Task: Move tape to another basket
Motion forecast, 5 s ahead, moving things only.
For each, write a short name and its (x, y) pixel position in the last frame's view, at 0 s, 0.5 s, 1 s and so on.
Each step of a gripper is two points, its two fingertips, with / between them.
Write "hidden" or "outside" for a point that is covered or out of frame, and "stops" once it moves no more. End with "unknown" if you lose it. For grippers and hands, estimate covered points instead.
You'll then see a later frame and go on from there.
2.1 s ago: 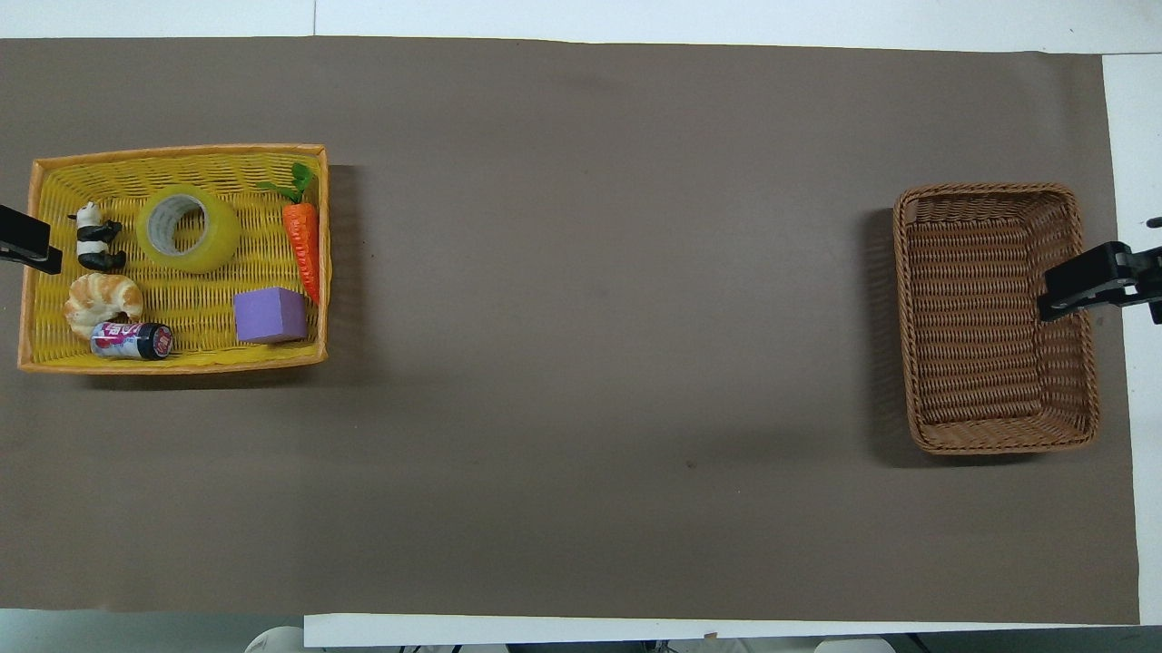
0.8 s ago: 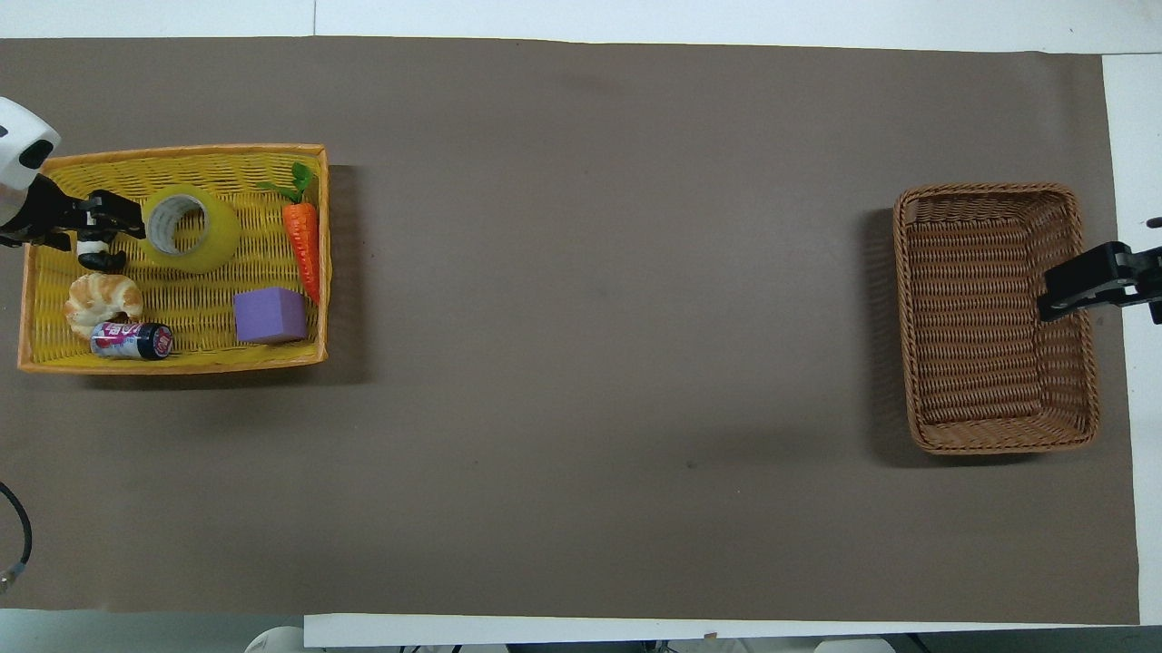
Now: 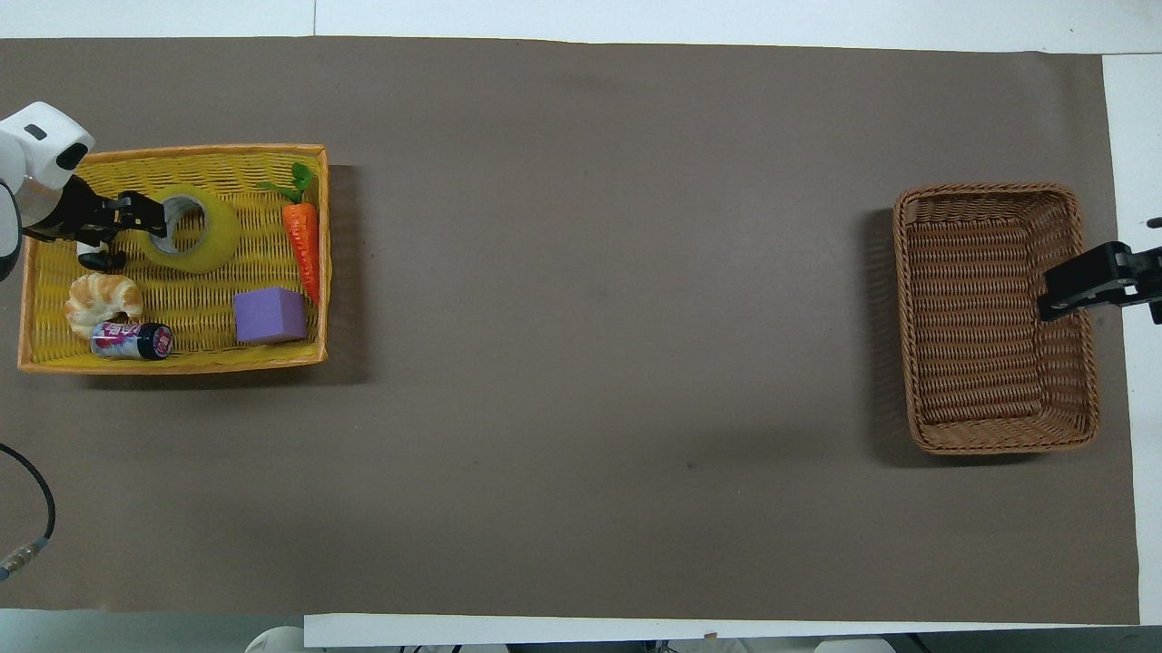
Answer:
yellow tape roll: (189, 229) (188, 232) (185, 237) (194, 187) (370, 203) (414, 220) (414, 223) (428, 230) (438, 234) stops
robot's left gripper: (159, 230)/(96, 239) (168, 243)/(136, 246) (168, 244)/(153, 246) (175, 198)/(160, 201) (363, 220)/(346, 223) (390, 232)/(374, 235) (391, 235)/(375, 238) (407, 243)/(390, 246) (415, 247)/(398, 250) stops
robot's right gripper: (1153, 311)/(1047, 309) (1153, 311)/(1047, 309) (1153, 311)/(1047, 309) (1153, 311)/(1047, 309) (1153, 311)/(1047, 309) (1153, 311)/(1047, 309) (1094, 291)/(1001, 292) (865, 249)/(819, 233) (641, 226)/(610, 195) (544, 253)/(512, 219) (505, 274)/(470, 241)

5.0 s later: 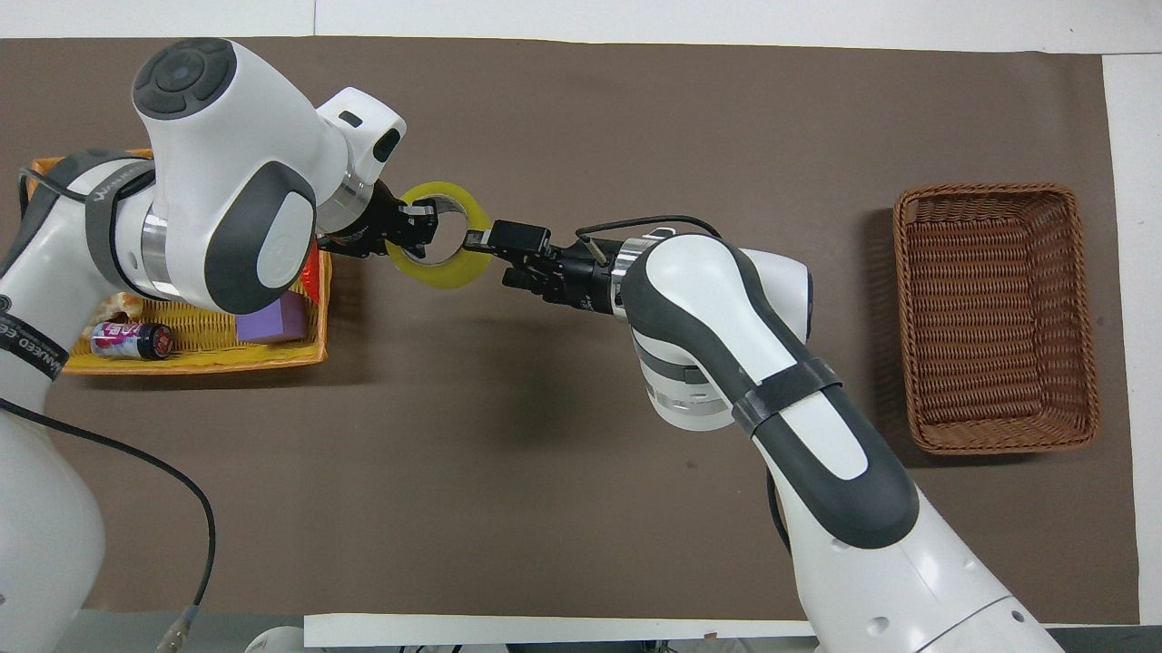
yellow tape roll: (439, 234) (439, 234) (439, 234) (439, 234) (445, 232) (556, 213) (851, 219) (991, 298) (992, 315) stops
robot's left gripper: (417, 247)/(401, 251) (417, 248)/(401, 252) (417, 248)/(401, 252) (417, 247)/(401, 251) (419, 245)/(372, 256) (157, 194)/(79, 223) outside outside outside outside outside
robot's right gripper: (505, 275)/(470, 241) (503, 272)/(470, 239) (485, 265)/(457, 231) (474, 257)/(456, 235) (480, 252)/(463, 230) (581, 224)/(565, 206) (893, 232)/(893, 215) (1015, 307)/(1015, 299) (1019, 321)/(1016, 316) (1025, 330)/(1015, 327) (1104, 265)/(1053, 285)

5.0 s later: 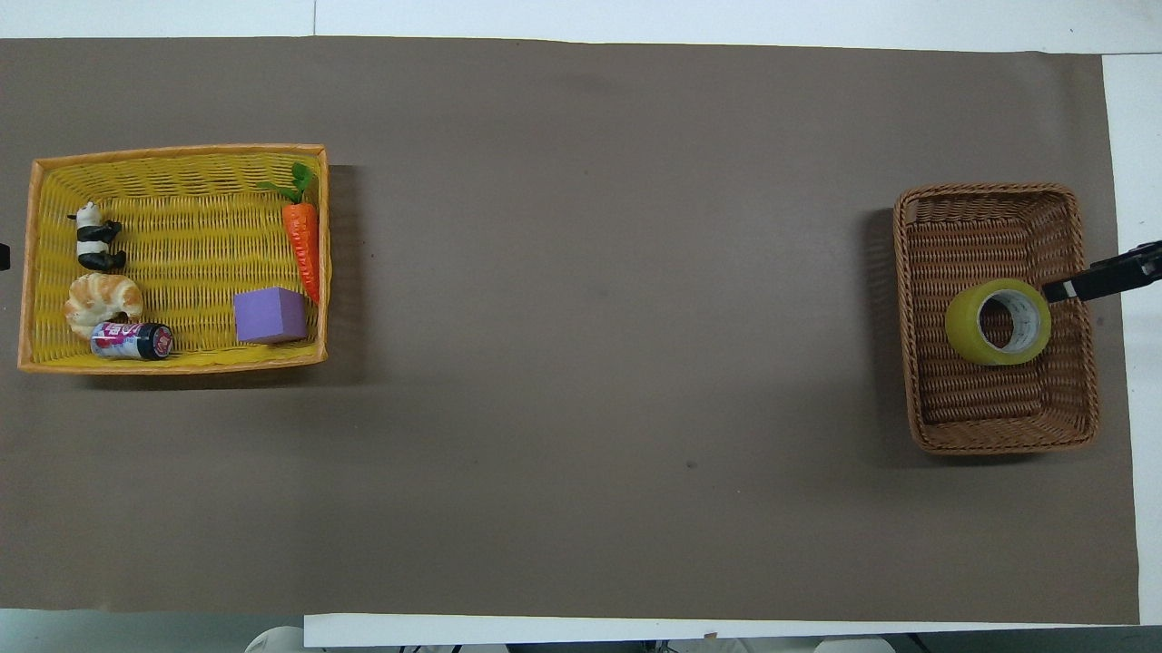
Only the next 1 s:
robot's right gripper: (1095, 271)/(1049, 291) (1160, 276)/(1068, 285) outside/(1112, 289)

